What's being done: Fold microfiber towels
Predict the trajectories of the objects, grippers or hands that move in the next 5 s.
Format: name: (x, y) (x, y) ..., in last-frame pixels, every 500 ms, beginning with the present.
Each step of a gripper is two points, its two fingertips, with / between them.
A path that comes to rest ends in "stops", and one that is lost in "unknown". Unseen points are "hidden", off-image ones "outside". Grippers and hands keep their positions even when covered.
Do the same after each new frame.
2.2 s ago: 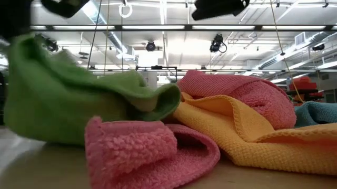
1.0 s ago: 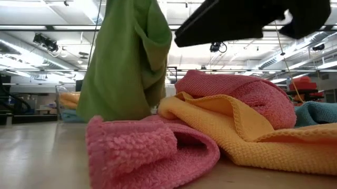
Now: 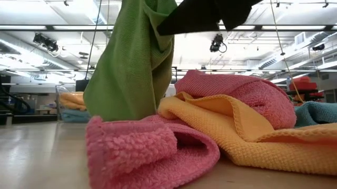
green microfiber towel: (133, 62) (142, 47) (151, 33) (190, 20) (176, 36) (183, 43) (187, 52) (186, 67) (180, 87) (174, 101) (173, 103)
robot's left gripper: outside outside outside outside outside outside (160, 18)/(160, 18) (165, 33)/(165, 33) (158, 72)/(158, 72) (156, 88)/(155, 88) (155, 85)/(154, 85)
robot's right gripper: (159, 33)/(166, 29) (166, 6)/(166, 6) outside outside outside outside (213, 19)/(213, 19) (207, 31)/(207, 31) (199, 66)/(199, 66) (204, 87)/(203, 88) (210, 90)/(209, 90)

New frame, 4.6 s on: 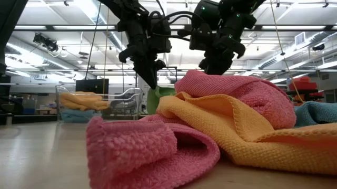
green microfiber towel: (173, 103) (173, 102) (170, 102) (170, 115) stops
robot's left gripper: (155, 88)/(155, 88) (155, 85)/(154, 85) (152, 82)/(150, 82) (142, 86)/(134, 80) (141, 90)/(136, 86) (124, 74)/(122, 72) (134, 71)/(133, 70) (153, 67)/(153, 67) (151, 70)/(150, 69) (147, 74)/(146, 74) (146, 77)/(145, 77)
robot's right gripper: (203, 89)/(203, 89) (209, 90)/(209, 90) (219, 72)/(213, 79) (233, 66)/(223, 74) (217, 63)/(212, 67) (204, 62)/(200, 65) (185, 55)/(183, 57) (185, 61)/(185, 63) (179, 75)/(179, 76) (178, 79)/(179, 80) (179, 102)/(180, 102)

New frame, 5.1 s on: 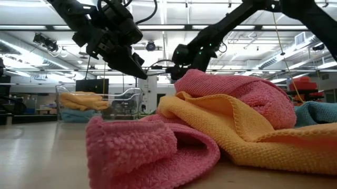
robot's right gripper: (182, 107)/(183, 107) (184, 115)/(185, 115) (183, 119)/(183, 119) (180, 109)/(180, 109) (174, 107)/(175, 107) (181, 116)/(183, 117) (176, 117)/(177, 117) (172, 112)/(172, 112) (162, 99)/(162, 99) (166, 107)/(166, 107) (163, 104)/(163, 104)

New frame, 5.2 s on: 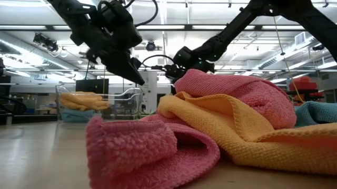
robot's left gripper: (143, 84)/(143, 83) (143, 104)/(138, 107) (144, 108)/(136, 111) (145, 118)/(140, 121) (147, 114)/(144, 116) (146, 112)/(144, 113) (146, 113)/(143, 114) (145, 119)/(141, 122) (144, 120)/(143, 120) (147, 109)/(146, 110) (144, 109)/(142, 110)
robot's right gripper: (164, 104)/(165, 105) (171, 94)/(171, 95) (171, 92)/(171, 94) (171, 93)/(171, 94) (171, 93)/(171, 94) (171, 93)/(172, 94) (171, 93)/(172, 94) (171, 93)/(172, 94) (171, 93)/(172, 94) stops

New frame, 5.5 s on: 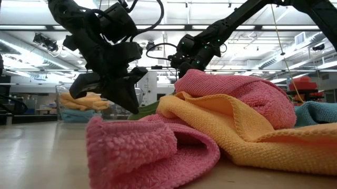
robot's left gripper: (138, 112)/(137, 112) (142, 109)/(140, 110) (143, 109)/(139, 111) (145, 114)/(142, 116) (146, 113)/(145, 114) (148, 110)/(147, 110) (146, 109)/(145, 108) (147, 109)/(145, 108) (150, 109)/(147, 109) (148, 113)/(145, 114) (147, 113)/(147, 113)

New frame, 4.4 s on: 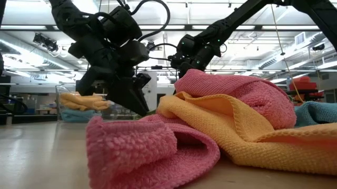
green microfiber towel: (165, 114) (165, 114) (165, 107) (164, 110) hidden hidden hidden hidden (159, 111) (160, 113) (161, 113)
robot's left gripper: (148, 113)/(145, 114) (147, 114)/(147, 114) (140, 101)/(140, 101) (133, 110)/(133, 110) (133, 123)/(133, 124) (139, 121)/(130, 125) (132, 135)/(131, 135) (124, 113)/(123, 113) (126, 111)/(125, 111) stops
robot's right gripper: (173, 94)/(174, 96) (173, 94)/(174, 96) (173, 94)/(174, 96) (173, 94)/(173, 95) (173, 94)/(173, 96) (173, 94)/(174, 96) (171, 94)/(172, 96) (179, 96)/(178, 97) (178, 83)/(175, 83) (190, 84)/(182, 82) (199, 90)/(187, 84)

